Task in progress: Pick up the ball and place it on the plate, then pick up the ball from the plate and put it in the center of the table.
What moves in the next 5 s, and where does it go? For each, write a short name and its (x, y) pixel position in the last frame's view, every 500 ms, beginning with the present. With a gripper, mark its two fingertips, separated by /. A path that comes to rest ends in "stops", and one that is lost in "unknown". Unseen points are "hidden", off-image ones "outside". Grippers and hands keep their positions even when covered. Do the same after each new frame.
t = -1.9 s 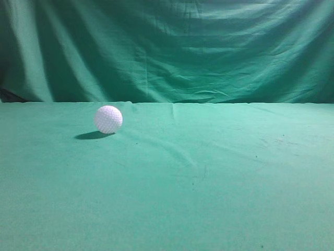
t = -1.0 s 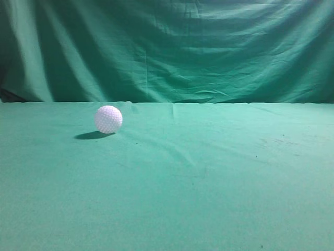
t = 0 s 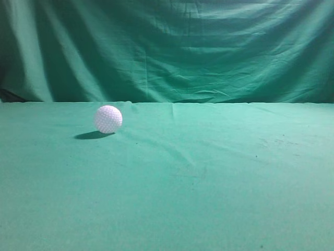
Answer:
left gripper: outside outside outside (79, 64)/(97, 59) (95, 95)/(121, 92) (99, 110)/(121, 110) (103, 125)/(122, 127) outside outside outside outside

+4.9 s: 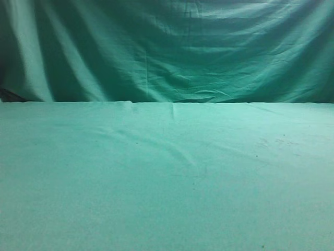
white dimpled ball: hidden hidden hidden hidden hidden hidden (47, 138) (131, 140) (214, 143) (240, 136) (244, 130)
right gripper: outside outside outside outside (333, 48)/(333, 49) (331, 48)/(333, 49) outside outside outside (279, 45)/(333, 47) (235, 88)/(300, 89)

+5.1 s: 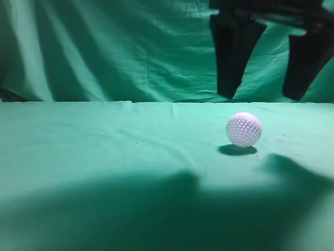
white dimpled ball: (244, 130) (245, 129) (237, 115) (210, 71) (169, 73) (152, 101) (148, 111) (146, 116) stops
right gripper: (226, 97)/(293, 98) (216, 132)/(276, 130) (216, 127)/(256, 126) (192, 80)/(224, 82) (152, 81)/(182, 84) (137, 111)/(165, 110) (131, 122)/(162, 120) (125, 124)/(161, 122) outside outside outside

